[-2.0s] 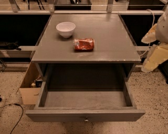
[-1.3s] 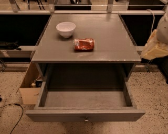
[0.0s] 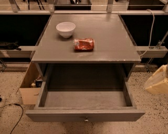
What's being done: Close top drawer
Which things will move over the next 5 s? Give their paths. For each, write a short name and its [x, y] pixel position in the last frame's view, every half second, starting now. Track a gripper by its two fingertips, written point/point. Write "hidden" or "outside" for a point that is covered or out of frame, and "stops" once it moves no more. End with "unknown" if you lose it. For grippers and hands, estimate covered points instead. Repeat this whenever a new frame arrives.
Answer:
robot gripper with yellow fingers: [144, 86]/[145, 88] [136, 95]/[136, 97] [124, 111]/[125, 113] [110, 119]/[111, 121] [103, 117]/[103, 119] [102, 119]/[103, 121] [103, 118]/[104, 120] [105, 116]/[106, 118] [103, 124]/[103, 125] [102, 124]/[103, 125] [103, 118]/[102, 127]

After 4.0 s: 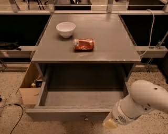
gray top drawer: [86, 92] [86, 92] [86, 91] [86, 89] [86, 83] [86, 79] stops
robot gripper with yellow fingers: [103, 124]/[103, 125] [102, 124]/[103, 125] [103, 118]/[102, 127] [105, 110]/[100, 128] [105, 101]/[98, 125] [103, 94]/[95, 117] [97, 96]/[94, 106] [92, 95]/[93, 97] [93, 93]/[93, 95] [94, 92]/[95, 93] [96, 91]/[96, 92]

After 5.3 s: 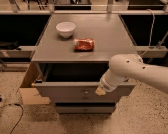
gray top drawer: [86, 79] [86, 79] [86, 78] [86, 77] [86, 75] [86, 75] [86, 75] [86, 75] [86, 75] [86, 75] [86, 74]
robot gripper with yellow fingers: [96, 91]/[96, 93] [98, 87]/[94, 97] [100, 86]/[94, 99] [101, 85]/[94, 101] [103, 85]/[95, 102] [98, 89]/[96, 94] [94, 88]/[94, 89] [94, 87]/[94, 89] [93, 87]/[94, 89] [93, 84]/[93, 86] [92, 81]/[92, 83]

